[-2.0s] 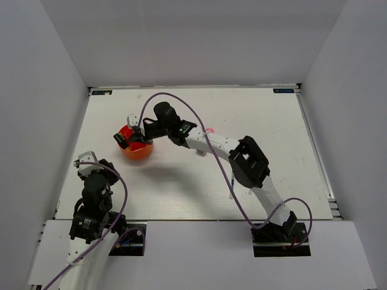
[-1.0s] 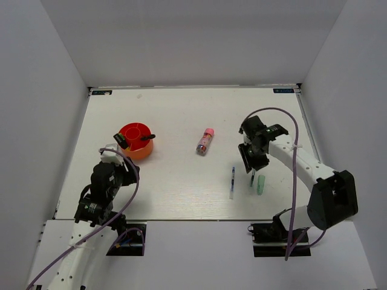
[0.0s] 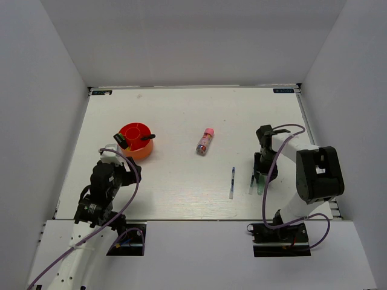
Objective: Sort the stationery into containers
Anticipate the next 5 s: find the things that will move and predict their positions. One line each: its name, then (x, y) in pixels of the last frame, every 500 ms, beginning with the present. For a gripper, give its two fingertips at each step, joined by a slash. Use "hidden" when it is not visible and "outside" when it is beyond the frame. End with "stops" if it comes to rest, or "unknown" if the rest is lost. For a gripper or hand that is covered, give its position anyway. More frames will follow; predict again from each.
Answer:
small translucent green stationery case: (261, 185) (261, 185) (247, 143) (193, 114) (141, 132) (133, 137) (132, 141) (133, 144) (135, 147) (136, 149) hidden
robot's left gripper: (122, 169)/(139, 167) (122, 169)/(139, 167) (120, 168)/(137, 166) (104, 167)/(122, 162) (89, 174)/(106, 164) (87, 175)/(104, 165) (87, 175)/(104, 165) (87, 175)/(104, 165) (90, 172)/(100, 167) (103, 167)/(110, 164) (153, 155)/(153, 155)
robot's right gripper: (258, 182)/(267, 183) (259, 182)/(263, 183) (246, 146)/(250, 146) (192, 114)/(193, 109) (139, 132)/(138, 127) (124, 145)/(123, 140) (129, 145)/(128, 141) (132, 146)/(131, 142) (133, 148)/(132, 141) (143, 124)/(144, 117) (220, 141)/(220, 141)

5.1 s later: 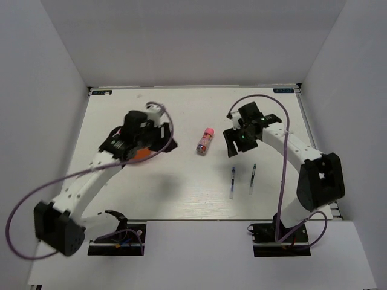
clear tube with pink cap: (205, 141) (205, 141) (205, 141) (206, 140) hidden hidden hidden hidden (130, 121) (129, 134) (126, 134)
robot's left gripper: (167, 143)/(177, 145) (194, 146)/(208, 152) (192, 144)/(207, 151) (192, 146)/(207, 151) (195, 144)/(205, 147) (193, 134)/(203, 139) (133, 109)/(147, 113) (119, 111)/(132, 116) (123, 123)/(136, 125) (123, 141)/(136, 139) (129, 145)/(134, 133)
robot's right gripper: (228, 156)/(241, 151) (245, 146)/(251, 147) (245, 144)/(252, 145) stops

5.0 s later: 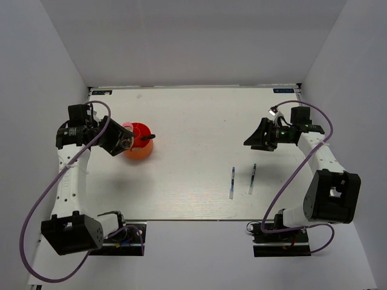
clear tube with pink cap: (127, 137) (115, 115) (127, 117) (136, 125) (141, 131) (143, 135) (144, 134) (144, 129) (145, 129) (148, 102) (163, 96)
robot's left gripper: (129, 146)/(135, 135) (123, 122)/(118, 109) (132, 121)/(127, 108) (143, 127)/(138, 115) (147, 136)/(143, 124) (146, 140)/(142, 128) (147, 138)/(143, 127) (147, 132)/(143, 120) (147, 133)/(142, 121) (154, 105)/(150, 92) (166, 107)/(170, 96)
robot's right gripper: (244, 143)/(251, 147) (245, 144)/(251, 147) (245, 144)/(251, 148) (245, 144)/(252, 148) (246, 144)/(252, 147) (247, 143)/(253, 147) (249, 144)/(255, 149) (253, 145)/(259, 150) (254, 144)/(260, 149) (253, 143)/(258, 147) (231, 105)/(237, 102)

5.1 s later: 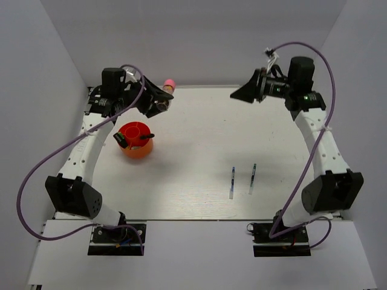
clear tube with pink cap: (166, 96) (173, 115) (172, 116) (174, 110) (175, 114) (176, 115) (176, 115) (176, 115) (174, 115) (163, 117) (143, 122)
robot's left gripper: (168, 108)/(173, 98) (159, 136)/(170, 140) (162, 123)/(173, 126) (166, 121)/(177, 123) (168, 126)/(179, 128) (169, 128)/(179, 129) (169, 128)/(179, 130) (165, 129)/(182, 131) (142, 142)/(161, 144) (105, 157)/(128, 153) (96, 161)/(119, 156)
robot's right gripper: (230, 95)/(235, 93) (208, 85)/(208, 93) (187, 103)/(190, 110) (177, 110)/(182, 116) (173, 110)/(178, 115) (173, 110)/(177, 113) (172, 110)/(176, 113) (173, 109)/(178, 111) (173, 107)/(178, 108) (160, 113)/(165, 110) (136, 119)/(140, 113)

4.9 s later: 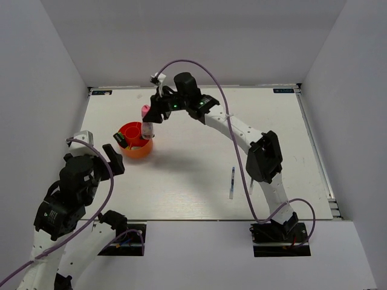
clear tube with pink cap: (147, 122) (130, 123) (131, 123) (130, 129) stops
robot's left gripper: (96, 160)/(120, 155) (95, 167)/(119, 162) (96, 169)/(119, 164) (97, 171)/(120, 166) (97, 172)/(120, 167) (122, 170)/(137, 169) (134, 173)/(151, 176) (134, 176)/(152, 180) stops
robot's right gripper: (143, 119)/(147, 113) (127, 121)/(131, 115) (128, 121)/(132, 114) (130, 131)/(133, 123) (129, 130)/(132, 121) (178, 114)/(186, 107) (241, 155)/(243, 155) (251, 165)/(253, 165) (255, 168)/(257, 168) (255, 170)/(257, 170) (255, 170)/(255, 170)

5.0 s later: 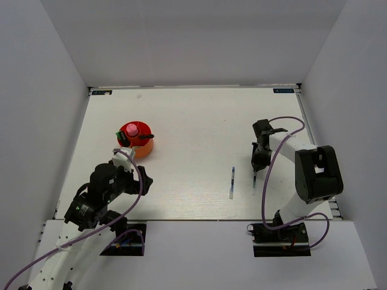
green pen: (255, 179) (247, 173) (232, 134) (195, 99) (156, 94) (134, 103) (133, 111) (130, 117) (131, 123) (125, 129) (122, 132)
robot's left gripper: (134, 175)/(152, 179) (134, 175)/(152, 180) (133, 172)/(151, 176) (124, 149)/(143, 149) (118, 139)/(138, 138) (119, 141)/(139, 141) (118, 142)/(138, 142) (117, 144)/(137, 143) (115, 145)/(136, 145) (114, 147)/(135, 147) (112, 150)/(133, 149)
robot's right gripper: (255, 170)/(255, 170) (249, 166)/(249, 166) (235, 125)/(235, 125) (194, 87)/(194, 87) (152, 84)/(152, 84) (132, 93)/(132, 93) (131, 104)/(131, 104) (127, 109)/(127, 109) (126, 114)/(128, 111) (131, 125)/(135, 119) (145, 102)/(150, 96)

